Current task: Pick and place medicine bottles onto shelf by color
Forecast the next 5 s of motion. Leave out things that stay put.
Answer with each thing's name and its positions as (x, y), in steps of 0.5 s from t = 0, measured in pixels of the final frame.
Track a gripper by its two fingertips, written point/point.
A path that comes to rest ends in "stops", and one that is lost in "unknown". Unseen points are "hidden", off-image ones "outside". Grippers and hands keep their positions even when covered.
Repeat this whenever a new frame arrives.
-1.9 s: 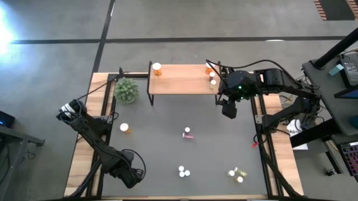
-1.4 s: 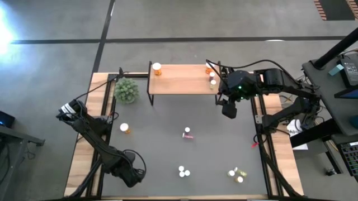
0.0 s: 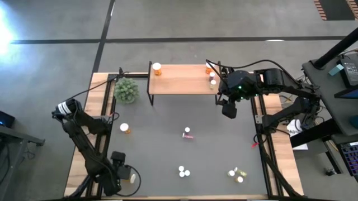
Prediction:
orange pill bottle with white cap: (129, 179) (129, 180) hidden hidden (146, 161) (167, 127) (181, 105) (184, 108) (184, 110) (183, 112) (182, 114)
robot's left gripper: (122, 169)/(119, 183) (127, 170)/(125, 183) (125, 173)/(124, 183) (127, 173)/(128, 180) (142, 162)/(144, 168) (168, 125)/(171, 131) (185, 102)/(188, 107) (188, 105)/(189, 112) (187, 111)/(188, 118) (187, 113)/(188, 119) (185, 115)/(186, 121)
robot's right gripper: (216, 103)/(217, 95) (216, 103)/(217, 95) (216, 103)/(217, 95) (216, 103)/(217, 95) (216, 103)/(217, 95) (212, 101)/(214, 94) (202, 96)/(204, 90) (193, 110)/(192, 102) (187, 114)/(186, 106) (186, 112)/(185, 104) (183, 115)/(183, 104)

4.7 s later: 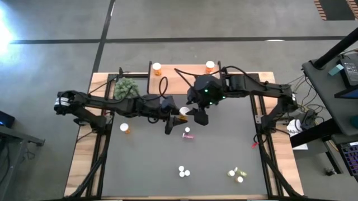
orange pill bottle with white cap: (183, 113) (182, 114) (180, 115) (181, 115) (185, 115) (188, 114) (187, 98) (185, 79) hidden (186, 68) (186, 68)
robot's left gripper: (186, 114)/(187, 120) (185, 116)/(186, 122) (185, 116)/(186, 122) (185, 116)/(186, 122) (185, 116)/(186, 122) (186, 115)/(187, 124) (186, 112)/(187, 121) (180, 114)/(181, 122) (173, 113)/(176, 120) stops
robot's right gripper: (186, 114)/(186, 105) (183, 115)/(183, 103) (182, 119)/(182, 108) (180, 120)/(180, 111) (181, 119)/(181, 113) (186, 117)/(187, 110) (196, 87)/(198, 80) (186, 67)/(191, 62) (180, 69)/(184, 65) (182, 70)/(187, 65) (183, 68)/(188, 63)

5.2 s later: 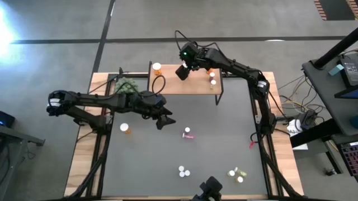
robot's right gripper: (182, 68)/(189, 62) (193, 64)/(200, 57) (217, 104)/(222, 97) (237, 145)/(241, 136) (232, 166)/(239, 159) (231, 175)/(236, 167) (230, 176)/(234, 168) stops

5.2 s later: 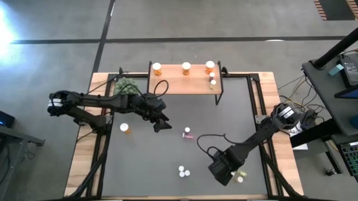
robot's left gripper: (169, 120)/(171, 127) (169, 120)/(171, 127) (169, 120)/(171, 127) (169, 120)/(171, 127) (168, 122)/(172, 128) (171, 127)/(173, 133) (165, 131)/(166, 138) (168, 129)/(170, 135) (172, 123)/(176, 128) (173, 118)/(177, 122) (172, 107)/(176, 111)
robot's right gripper: (229, 175)/(234, 169) (230, 176)/(234, 170) (231, 176)/(233, 173) (231, 176)/(233, 173) (231, 177)/(233, 174) (218, 174)/(220, 171) (210, 144)/(212, 141) (205, 112)/(207, 109) (209, 94)/(209, 91) (210, 87)/(208, 84) (207, 89)/(206, 85)

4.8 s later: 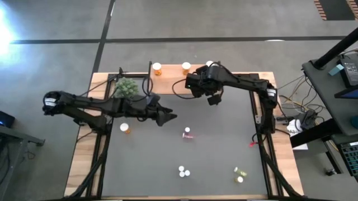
robot's left gripper: (172, 111)/(177, 115) (172, 104)/(175, 108) (172, 102)/(175, 106) (177, 98)/(178, 107) (184, 94)/(185, 104) (185, 88)/(187, 99) (184, 88)/(186, 96) (185, 91)/(186, 95) stops
robot's right gripper: (208, 88)/(207, 84) (204, 88)/(203, 85) (197, 82)/(199, 80) (197, 84)/(199, 81) (195, 95)/(197, 92) (187, 95)/(189, 93) (187, 95)/(189, 93) (188, 93)/(190, 91) (188, 94)/(190, 90) (191, 93)/(194, 86) (196, 88)/(198, 78)

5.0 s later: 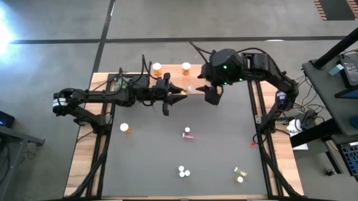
small yellow bottle with white cap: (187, 91) (187, 91) (187, 91) (188, 91) (191, 90) (200, 84) hidden hidden hidden hidden hidden
robot's left gripper: (187, 92)/(187, 95) (187, 92)/(187, 95) (187, 92)/(187, 95) (187, 92)/(187, 95) (187, 91)/(187, 96) (185, 90)/(185, 97) (172, 84)/(173, 91) (169, 83)/(169, 90) stops
robot's right gripper: (196, 88)/(198, 78) (189, 94)/(189, 84) (190, 94)/(190, 87) (189, 92)/(190, 88) (193, 93)/(193, 89) (202, 86)/(203, 83) (202, 75)/(204, 73) (200, 75)/(202, 73) (199, 74)/(201, 72) stops

